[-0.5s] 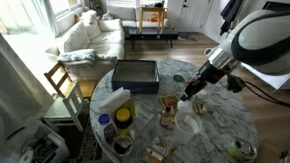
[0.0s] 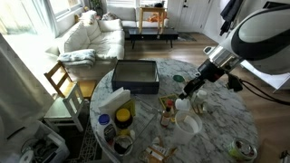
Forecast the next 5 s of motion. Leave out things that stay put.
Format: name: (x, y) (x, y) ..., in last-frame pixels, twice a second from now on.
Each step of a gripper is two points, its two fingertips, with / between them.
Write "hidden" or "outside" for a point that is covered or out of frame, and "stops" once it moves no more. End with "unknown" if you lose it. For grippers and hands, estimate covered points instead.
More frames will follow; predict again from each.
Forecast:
small translucent plastic cup: (183, 105) (182, 106) (182, 108) (180, 103) (187, 109) (186, 105) (186, 101) (185, 99) (188, 101) (201, 104) (214, 108)
gripper: (183, 97)/(181, 98) (182, 98)/(182, 100) (183, 100)/(182, 102) (180, 96)/(181, 98) (188, 102)/(190, 104) (189, 99)/(190, 102) (188, 95)/(189, 98) (188, 94)/(190, 97) (187, 94)/(189, 97) (200, 96)/(201, 98) (209, 100)/(211, 102)

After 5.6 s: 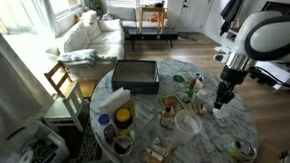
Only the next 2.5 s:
small translucent plastic cup: (221, 113) (228, 127) (225, 139) (220, 141) stops
gripper: (216, 105)/(217, 107) (223, 121)/(223, 123) (221, 133)/(220, 135) (214, 134)/(212, 137) (214, 124)/(209, 132) (218, 106)/(213, 114)

